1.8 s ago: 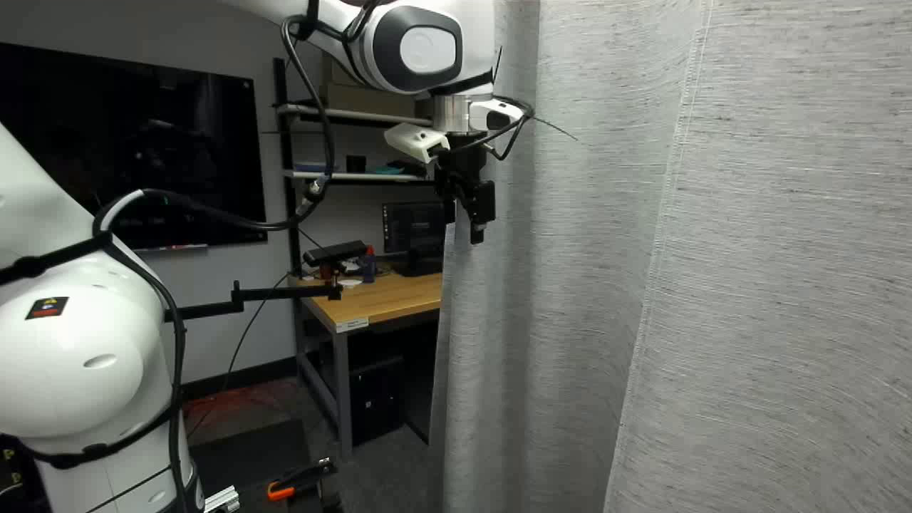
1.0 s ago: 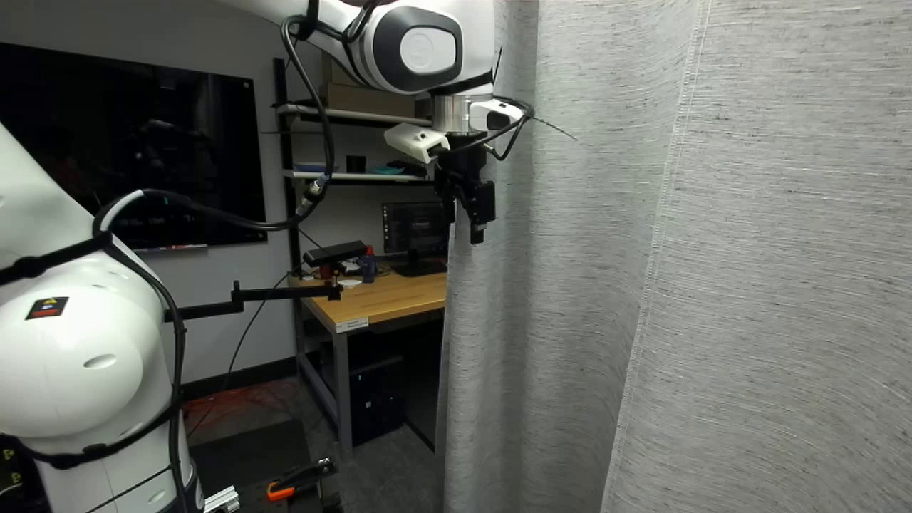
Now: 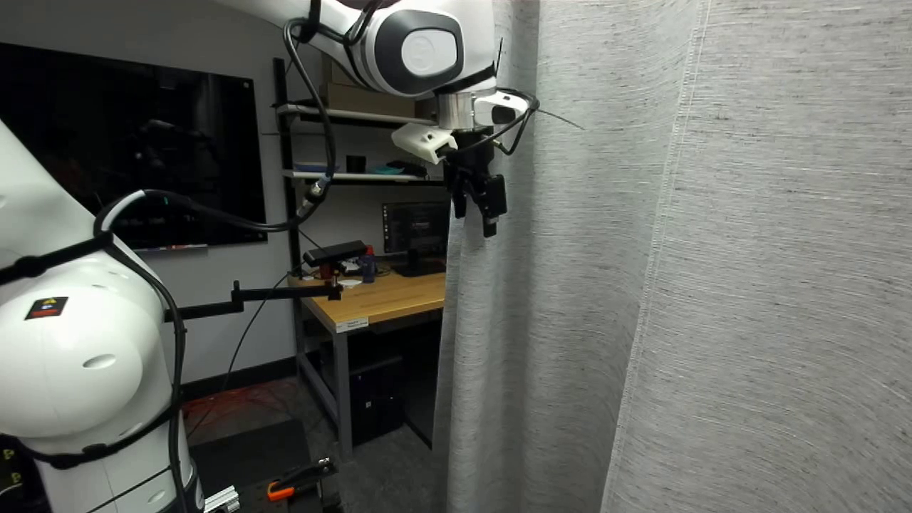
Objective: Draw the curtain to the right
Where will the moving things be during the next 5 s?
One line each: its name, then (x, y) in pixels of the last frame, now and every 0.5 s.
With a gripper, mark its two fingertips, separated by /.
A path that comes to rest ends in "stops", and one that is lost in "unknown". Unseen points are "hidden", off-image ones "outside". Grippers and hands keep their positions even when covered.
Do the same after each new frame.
grey fabric curtain: (681, 256) (682, 256) (683, 256) (684, 256) (685, 256) (688, 256) (717, 259) (742, 259) (748, 261) (757, 262) (775, 262)
black robot gripper: (460, 217)/(490, 235) (467, 213)/(501, 227) (474, 209)/(508, 221) (483, 203)/(513, 216) (491, 198)/(519, 212) (519, 197)/(542, 212) (623, 181)/(648, 196) (742, 146)/(784, 165) outside outside outside

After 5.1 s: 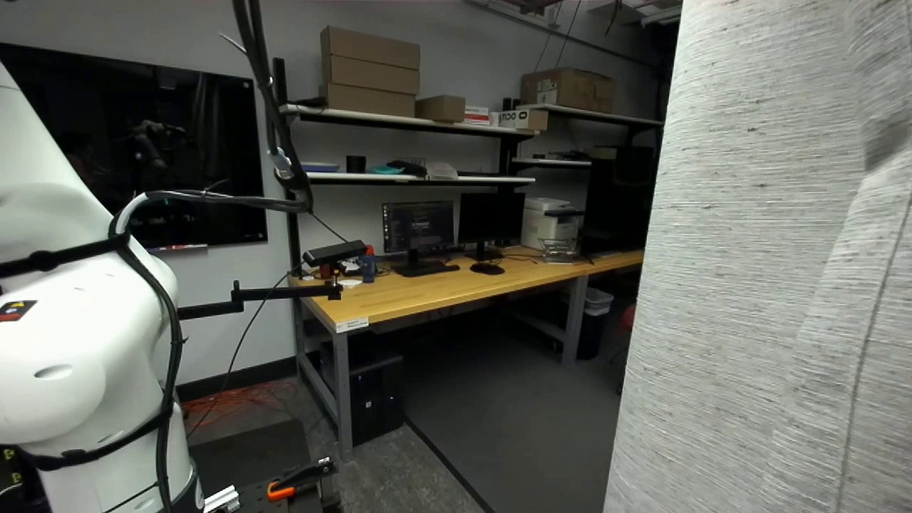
grey fabric curtain: (778, 262) (788, 262) (771, 262) (750, 262) (728, 262) (720, 262) stops
black robot gripper: outside outside outside outside (576, 228)/(593, 241) (567, 234)/(586, 249) (553, 244)/(576, 261) (540, 254)/(565, 274) (539, 200)/(566, 212) (539, 134)/(568, 140) (542, 81)/(574, 78)

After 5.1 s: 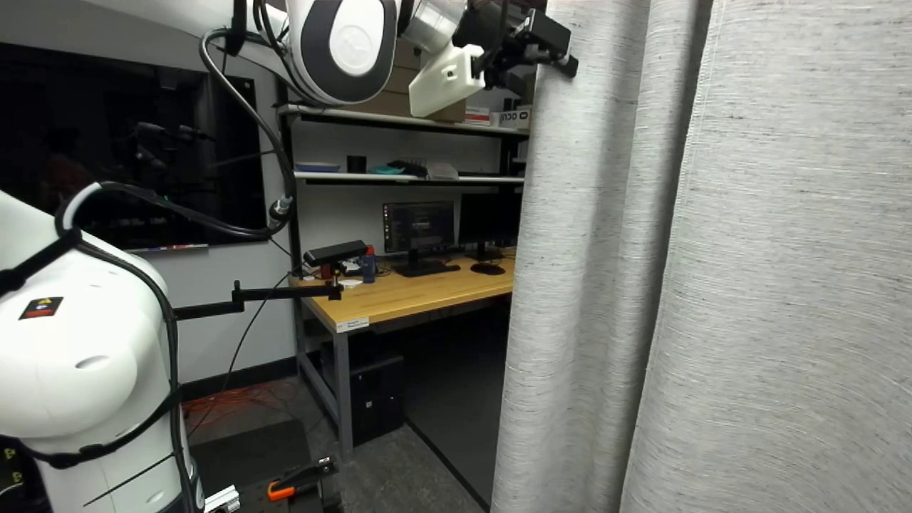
grey fabric curtain: (715, 261) (721, 261) (727, 261) (737, 261) (764, 268) hidden hidden hidden (820, 299) (755, 265) (740, 263)
black robot gripper: (543, 74)/(574, 70) (564, 73)/(596, 68) (584, 71)/(617, 67) (608, 67)/(632, 64) (704, 27)/(727, 23) outside outside outside outside (670, 36)/(698, 34) (628, 96)/(657, 99)

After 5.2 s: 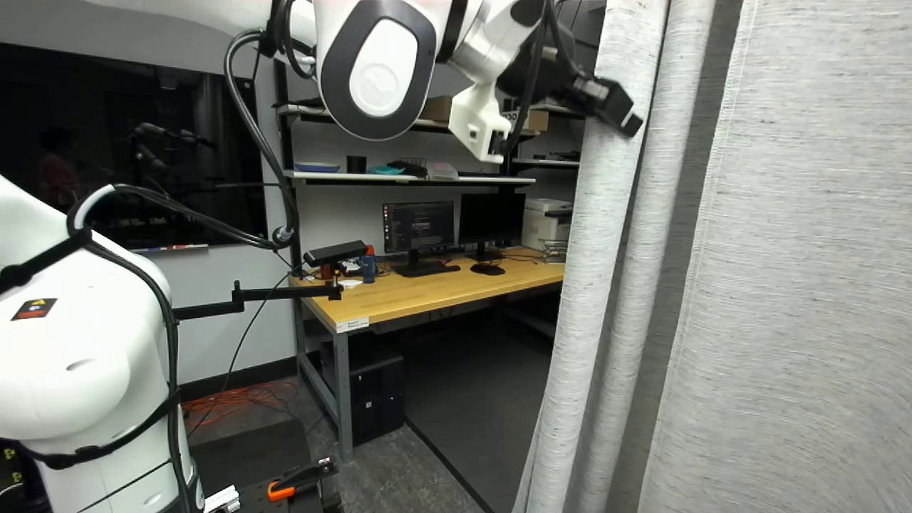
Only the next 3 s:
black robot gripper: (607, 127)/(637, 131) (585, 209)/(608, 220) (556, 234)/(573, 245) (514, 236)/(524, 246) (483, 239)/(490, 249) (462, 242)/(466, 252) (449, 246)/(453, 256)

